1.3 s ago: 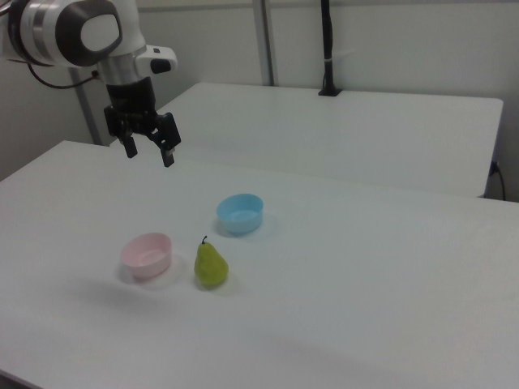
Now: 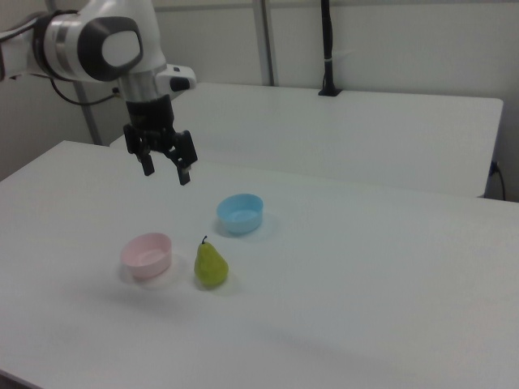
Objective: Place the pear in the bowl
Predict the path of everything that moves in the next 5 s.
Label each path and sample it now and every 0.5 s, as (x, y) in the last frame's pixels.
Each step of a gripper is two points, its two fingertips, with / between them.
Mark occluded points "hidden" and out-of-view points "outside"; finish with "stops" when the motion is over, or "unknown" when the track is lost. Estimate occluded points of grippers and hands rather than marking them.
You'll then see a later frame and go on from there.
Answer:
green pear: (211, 265) (211, 265) (211, 265) (211, 265) (210, 264) (191, 258) (170, 251) (149, 245) (148, 246) (150, 247) (152, 249)
gripper: (186, 183)/(153, 175) (198, 213)/(166, 204) (215, 242)/(184, 236) (223, 261)/(194, 255) (225, 264)/(200, 261) (217, 237)/(192, 234) (170, 229)/(149, 226) (159, 243)/(138, 240) (161, 240)/(135, 237) (164, 219)/(138, 215) (173, 186)/(143, 182)

